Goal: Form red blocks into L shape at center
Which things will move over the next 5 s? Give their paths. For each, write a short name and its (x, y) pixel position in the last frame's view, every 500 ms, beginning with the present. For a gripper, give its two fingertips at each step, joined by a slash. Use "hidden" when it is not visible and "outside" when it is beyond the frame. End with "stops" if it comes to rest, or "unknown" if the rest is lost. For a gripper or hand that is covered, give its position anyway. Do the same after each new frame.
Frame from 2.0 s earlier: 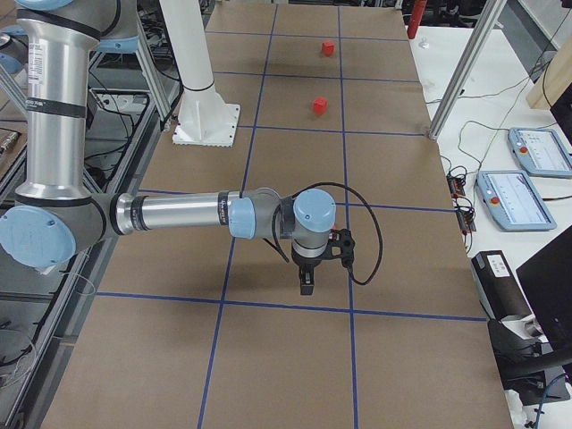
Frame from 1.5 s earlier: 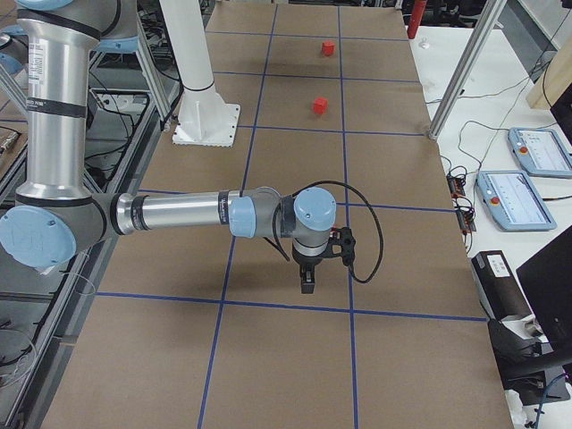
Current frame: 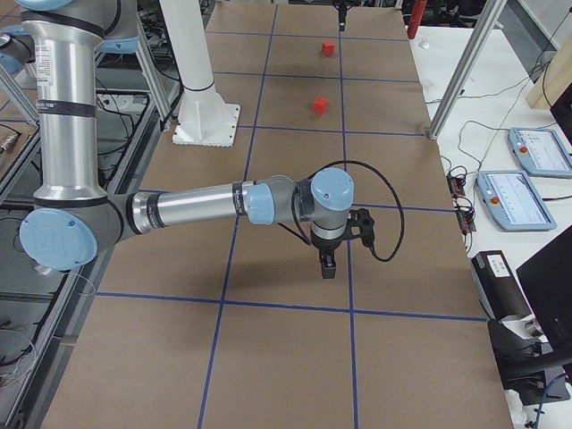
red block: (319, 105) (319, 105) (319, 105) (319, 105) (319, 105) (321, 106) (324, 108) (328, 114) (329, 120) (327, 122) (325, 125)
robot's left gripper: (343, 24)/(341, 30) (331, 64)/(327, 73) (327, 84)/(322, 95) (324, 95)/(318, 105) (322, 97)/(316, 108) (322, 101)/(318, 109) (325, 104)/(323, 110) (331, 113)/(330, 121) (330, 116)/(330, 123) (328, 118)/(327, 125) (326, 120)/(326, 127)

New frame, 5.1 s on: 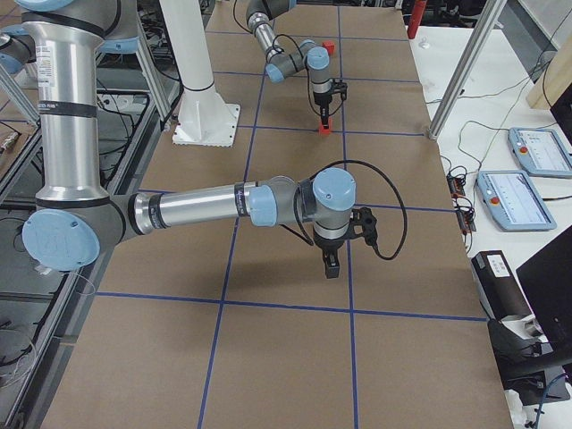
red block: hidden hidden hidden hidden (326, 227) (326, 225) (326, 221) (329, 162) (323, 146) (316, 132) (309, 117)
robot's left gripper: (326, 120)/(325, 128) (327, 117)/(327, 129) (343, 97)/(344, 108) (349, 75)/(349, 85) (349, 72)/(350, 81) (349, 71)/(350, 81) (349, 70)/(350, 79) (347, 51)/(346, 60) (348, 27)/(346, 36) (348, 22)/(346, 30) (348, 22)/(346, 31)
robot's right gripper: (324, 242)/(329, 272) (325, 240)/(331, 270) (326, 221)/(334, 248) (324, 206)/(330, 229) (322, 210)/(328, 231) (319, 217)/(325, 237) (322, 213)/(326, 225) (325, 156)/(328, 167) (306, 111)/(307, 120) (304, 107)/(304, 115) (306, 112)/(306, 120)

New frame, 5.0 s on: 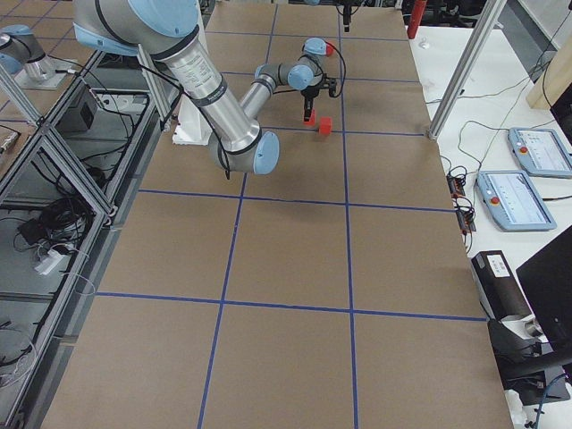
robot's left gripper: (348, 22)/(346, 31) (348, 22)/(346, 31) (348, 22)/(346, 31) (348, 22)/(346, 31) (348, 22)/(346, 31) (348, 22)/(346, 31) (348, 22)/(346, 31) (348, 21)/(347, 30) (344, 18)/(341, 27) (333, 19)/(335, 27) (328, 32)/(333, 40)
robot's right gripper: (306, 112)/(306, 120) (308, 116)/(308, 124) (310, 118)/(309, 126) (312, 117)/(311, 125) (312, 117)/(312, 125) (313, 118)/(313, 126) (314, 117)/(314, 126) (316, 111)/(315, 125) (327, 104)/(326, 119) (339, 111)/(339, 127) (346, 118)/(348, 135)

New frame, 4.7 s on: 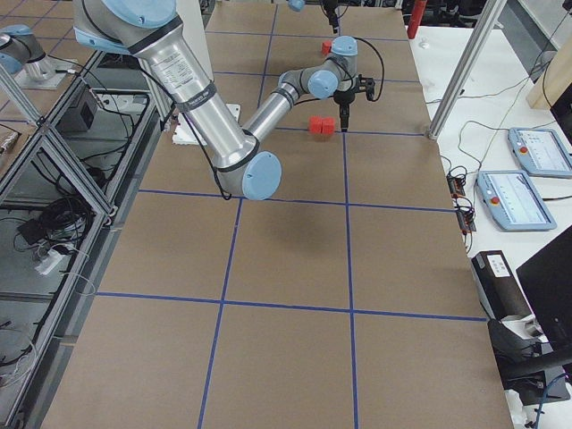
red block: (328, 48) (328, 48) (328, 48) (328, 48) (332, 57) (336, 65) hidden hidden hidden hidden hidden
robot's left gripper: (330, 24)/(334, 32) (326, 36)/(331, 44) (322, 42)/(326, 50) (324, 45)/(326, 50) (335, 46)/(339, 51) (340, 59)/(347, 63) (329, 85)/(339, 88) (329, 103)/(340, 105) (325, 109)/(336, 110) (323, 113)/(334, 114) (322, 116)/(333, 117)
robot's right gripper: (343, 115)/(344, 131) (347, 120)/(349, 136) (346, 122)/(348, 139) (346, 123)/(348, 140) (349, 129)/(351, 146) (356, 143)/(359, 161) (351, 153)/(355, 171) (347, 155)/(351, 174) stops

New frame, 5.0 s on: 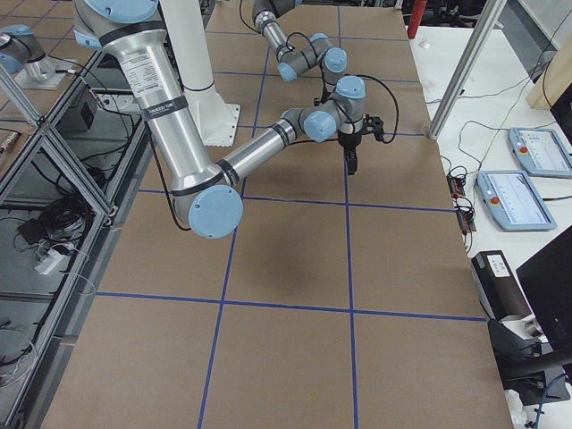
robot's left gripper: (322, 116)/(333, 117) (320, 117)/(331, 118) (320, 118)/(331, 118) (320, 118)/(331, 119) (320, 118)/(331, 119) (317, 116)/(335, 118) (318, 112)/(337, 115) (321, 92)/(339, 96) (339, 60)/(353, 69) (346, 34)/(352, 45) (338, 3)/(336, 13)
robot's right gripper: (347, 155)/(351, 174) (347, 155)/(350, 174) (347, 155)/(350, 174) (347, 155)/(351, 174) (347, 156)/(351, 174) (347, 155)/(351, 173) (347, 153)/(351, 172) (348, 152)/(352, 170) (356, 160)/(358, 179) (357, 195)/(358, 218) (347, 224)/(344, 252)

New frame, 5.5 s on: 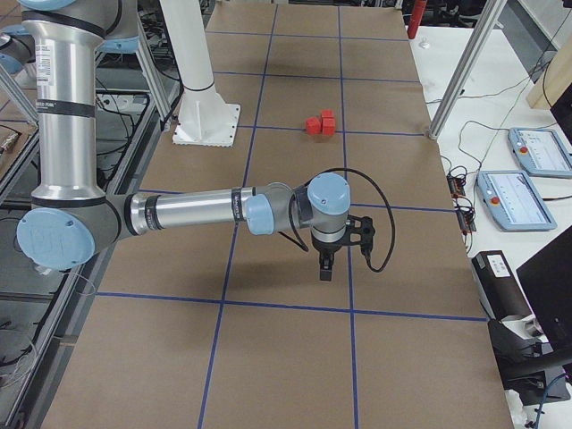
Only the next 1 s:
robot's right gripper: (328, 244)/(327, 274) (319, 253)/(316, 284) (318, 248)/(315, 279)

